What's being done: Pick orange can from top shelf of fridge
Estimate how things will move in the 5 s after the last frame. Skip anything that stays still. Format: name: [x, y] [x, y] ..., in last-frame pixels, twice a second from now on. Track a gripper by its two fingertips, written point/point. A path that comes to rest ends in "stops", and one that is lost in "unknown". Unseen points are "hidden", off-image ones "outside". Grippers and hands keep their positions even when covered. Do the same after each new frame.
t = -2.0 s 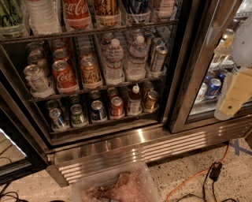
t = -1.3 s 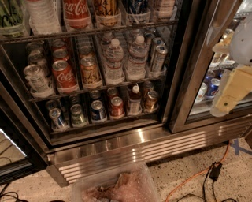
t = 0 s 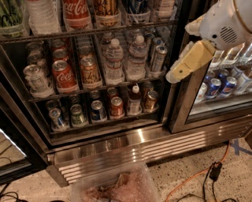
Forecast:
robot gripper: [169, 79]/[187, 28] [148, 72]/[173, 23] [127, 66]/[159, 19] [111, 62]/[148, 17] [104, 59]/[143, 17] [79, 58]/[126, 23] [63, 45]/[117, 15] [63, 44]/[116, 13] [62, 43]/[115, 10] [67, 44]/[115, 9] [72, 41]/[117, 4]

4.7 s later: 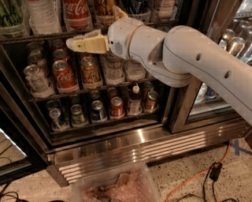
robot gripper: [68, 43]/[115, 7] [75, 40]/[119, 3] [77, 39]/[120, 1] [78, 38]/[120, 1] [82, 35]/[122, 0] [84, 33]/[124, 0] [83, 31]/[122, 0] [83, 28]/[120, 0] [86, 25]/[120, 0] [88, 22]/[119, 0] [91, 19]/[118, 0]

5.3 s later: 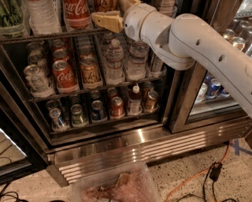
orange LaCroix can: [106, 8] [106, 8] [106, 8] [106, 8] [105, 7] [104, 4] [103, 1] hidden hidden hidden [103, 1]
robot gripper: [93, 17]/[117, 0] [90, 15]/[116, 0] [89, 14]/[115, 0] [88, 13]/[114, 0] [90, 10]/[112, 0] [92, 7]/[111, 0] [90, 4]/[109, 0] [90, 1]/[110, 0] [91, 1]/[111, 0] [92, 2]/[111, 0] [93, 4]/[112, 0]

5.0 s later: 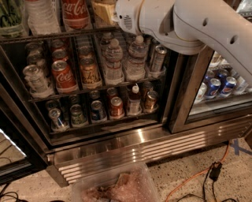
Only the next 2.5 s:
orange LaCroix can: [103, 1] [103, 2] [104, 6] [105, 12] [108, 19] [108, 24]
robot gripper: [93, 4]/[112, 0] [93, 6]/[113, 0] [94, 11]/[115, 0] [95, 18]/[118, 2] [97, 25]/[122, 7] [98, 33]/[124, 13]

